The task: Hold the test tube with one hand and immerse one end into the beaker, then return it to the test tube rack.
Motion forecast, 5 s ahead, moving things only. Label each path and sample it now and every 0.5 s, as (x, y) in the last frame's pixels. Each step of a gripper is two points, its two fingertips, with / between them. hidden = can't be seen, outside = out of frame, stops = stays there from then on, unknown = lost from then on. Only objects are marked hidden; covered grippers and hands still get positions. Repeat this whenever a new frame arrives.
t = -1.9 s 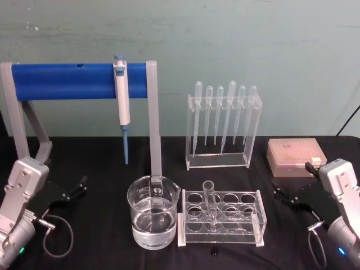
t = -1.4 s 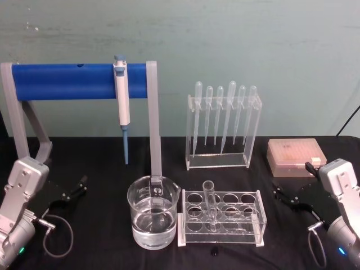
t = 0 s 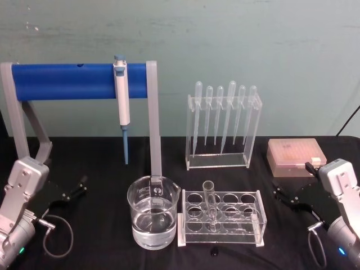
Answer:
robot's right gripper: (275, 184)/(306, 166) (275, 184)/(306, 166) (275, 184)/(306, 166) (274, 177)/(306, 159) (263, 193)/(291, 169) (238, 224)/(259, 190) (214, 223)/(232, 188) (201, 215)/(218, 180) (198, 214)/(215, 180) (201, 207)/(212, 185) (206, 200)/(210, 192)

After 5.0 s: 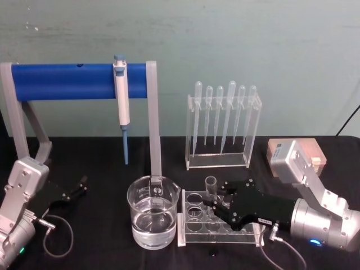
glass test tube: (212, 203) (217, 197) (214, 172) (198, 149) (170, 143) (159, 158) (159, 172) (158, 184) (158, 189) (159, 193) (159, 193)
robot's right gripper: (206, 200)/(210, 192) (211, 191)/(216, 183) (211, 168)/(216, 160) (195, 136)/(200, 128) (156, 131)/(161, 123) (153, 150)/(157, 142) (152, 165)/(157, 157) (152, 176)/(156, 168) (152, 181)/(156, 173) (153, 186)/(157, 179) (153, 186)/(157, 178)

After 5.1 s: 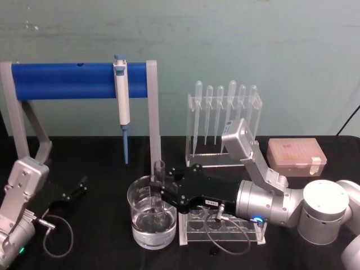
glass test tube: (159, 193) (159, 193) (159, 193) (159, 193) (159, 193) (159, 193) (159, 193) (159, 193) (159, 193) (158, 192) (156, 185)

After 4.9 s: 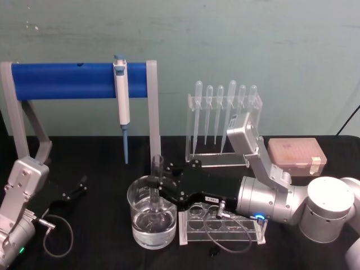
glass test tube: (156, 188) (157, 175) (179, 171) (200, 168) (220, 173) (226, 180) (225, 182) (223, 182) (221, 183) (221, 190) (222, 196)
robot's right gripper: (150, 181)/(154, 173) (151, 166)/(155, 158) (160, 141)/(164, 133) (186, 142)/(190, 133) (216, 165)/(220, 156) (222, 172)/(227, 164) (223, 175)/(227, 167) (220, 174)/(225, 166) (216, 175)/(220, 168) (217, 184)/(221, 176) (218, 192)/(222, 185)

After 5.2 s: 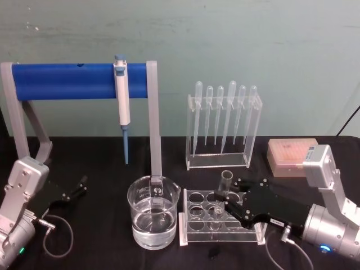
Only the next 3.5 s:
glass test tube: (222, 198) (220, 202) (218, 206) stops
robot's right gripper: (217, 194)/(221, 186) (216, 195)/(220, 188) (211, 200)/(222, 181) (206, 201)/(225, 168) (219, 168)/(244, 134) (265, 163)/(299, 147) (268, 169)/(303, 156) (268, 169)/(303, 156)

